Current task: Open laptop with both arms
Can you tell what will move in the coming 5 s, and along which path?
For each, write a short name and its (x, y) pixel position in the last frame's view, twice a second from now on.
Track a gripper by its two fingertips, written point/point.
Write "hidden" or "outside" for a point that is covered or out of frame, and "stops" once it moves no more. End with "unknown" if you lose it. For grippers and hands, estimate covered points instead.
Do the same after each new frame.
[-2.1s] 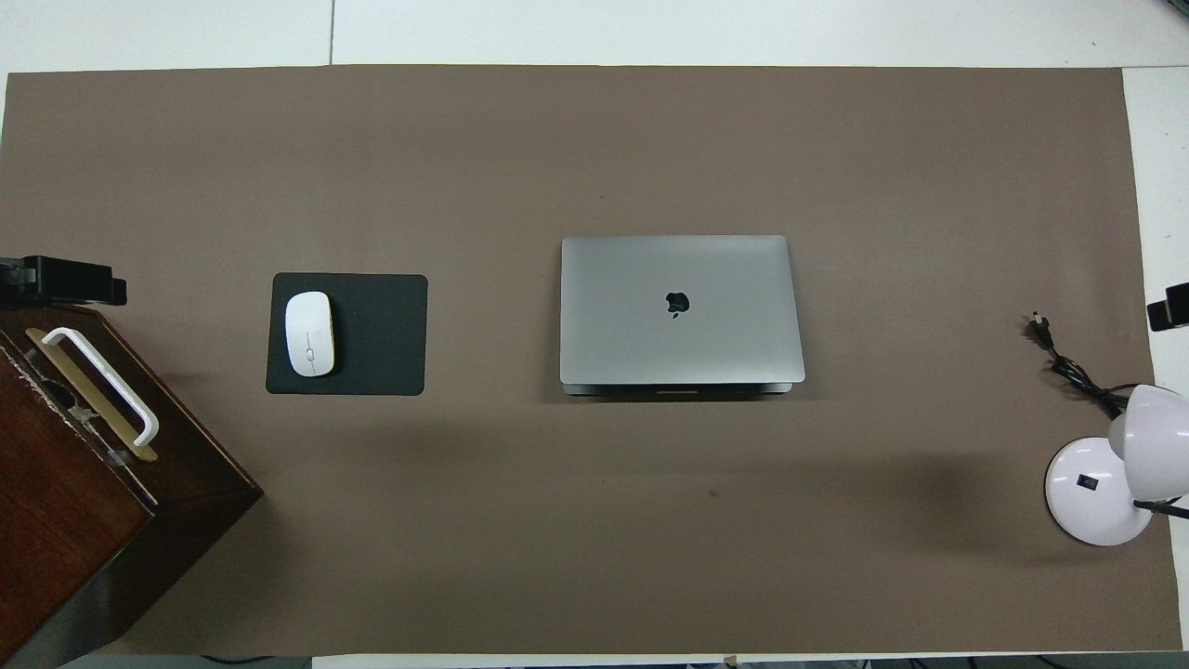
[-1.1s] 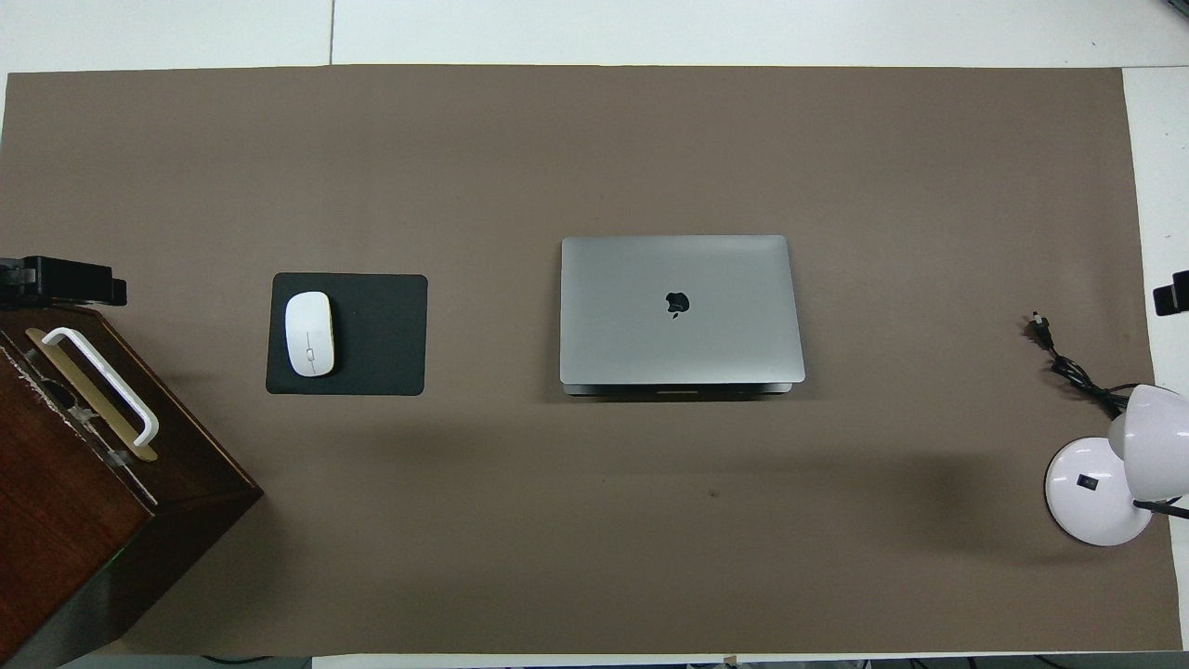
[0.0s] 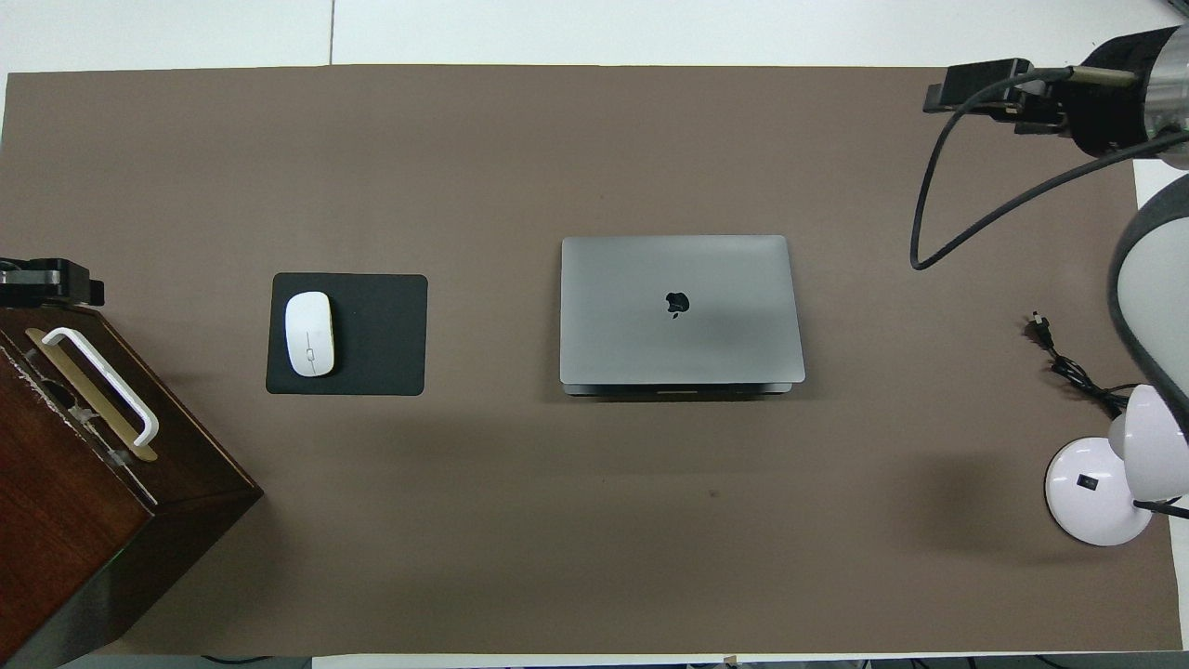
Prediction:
robot's left gripper: (95, 291)/(53, 293) (86, 280)/(85, 280) (187, 299)/(187, 299) (281, 325)/(280, 325) (356, 346)/(355, 346) (440, 364)/(440, 363) (485, 371)/(485, 370) (520, 376)/(520, 376) (544, 381)/(544, 381) (560, 382)/(559, 381) (569, 378)/(568, 378)
robot's right gripper: (1018, 120)/(935, 99) (886, 132)/(833, 85) (775, 214)/(733, 164) (734, 321)/(699, 268) (752, 377)/(719, 326) (785, 384)/(758, 332) (776, 406)/(752, 351) (755, 424)/(728, 371) (752, 429)/(723, 377) (750, 429)/(719, 378) (742, 413)/(711, 362)

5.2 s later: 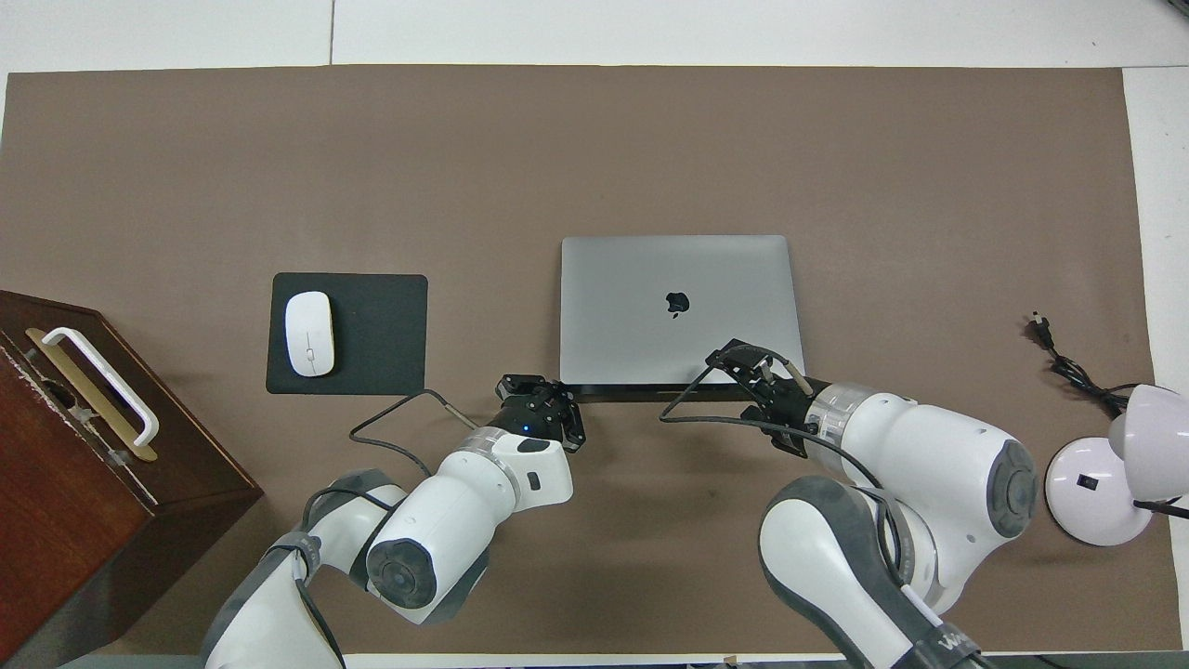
silver laptop: (680, 314) (680, 314) (680, 314) (680, 314) (680, 314) (682, 313) (682, 310) (682, 296) stops
robot's right gripper: (742, 410)/(711, 359) (745, 404)/(713, 354) (745, 393)/(713, 344) (742, 383)/(710, 334) (738, 359)/(708, 307) (737, 300)/(706, 246) (735, 254)/(700, 202) (746, 216)/(708, 166) (749, 198)/(711, 147) (729, 226)/(690, 169) (777, 195)/(730, 131)

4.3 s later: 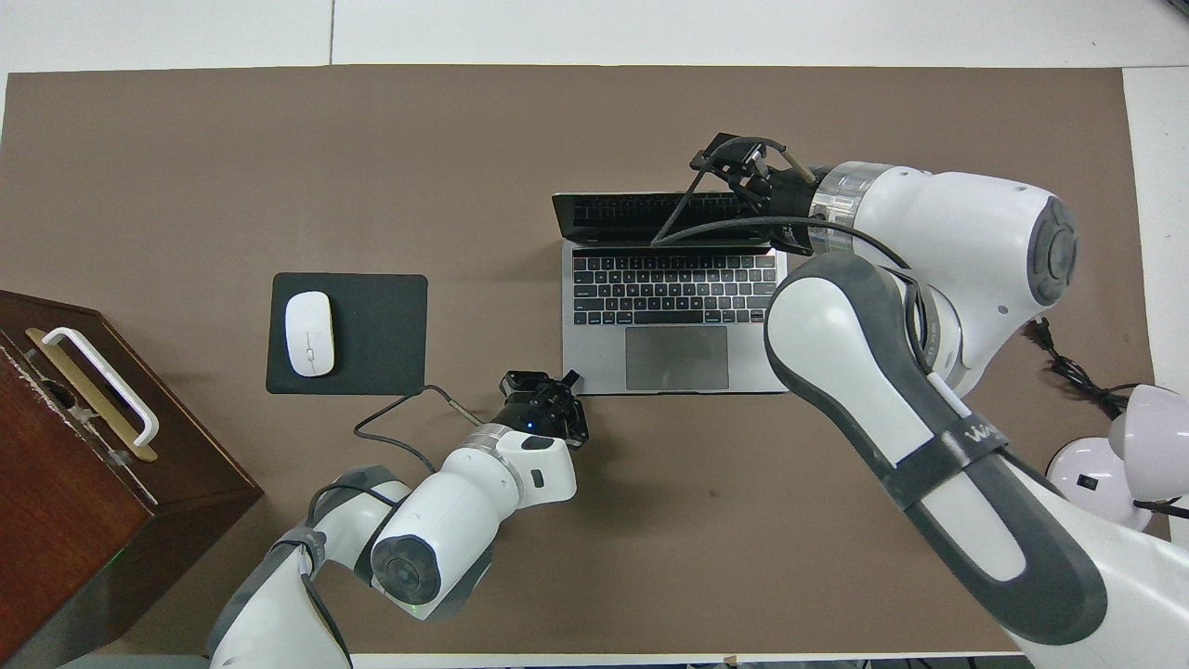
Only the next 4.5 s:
robot's left gripper: (573, 373)/(573, 373) (573, 373)/(573, 373) (571, 370)/(570, 369) (560, 361)/(560, 360) (515, 366)/(515, 365) (448, 342)/(447, 341) (368, 335)/(368, 334) (294, 319)/(269, 314) (261, 321)/(173, 310) (191, 305)/(97, 302)
robot's right gripper: (736, 215)/(696, 163) (741, 222)/(701, 157) (877, 140)/(816, 92) (1044, 167)/(950, 160) (1171, 271)/(1065, 270) outside/(1093, 283) outside/(1116, 281) outside/(1120, 283) stops

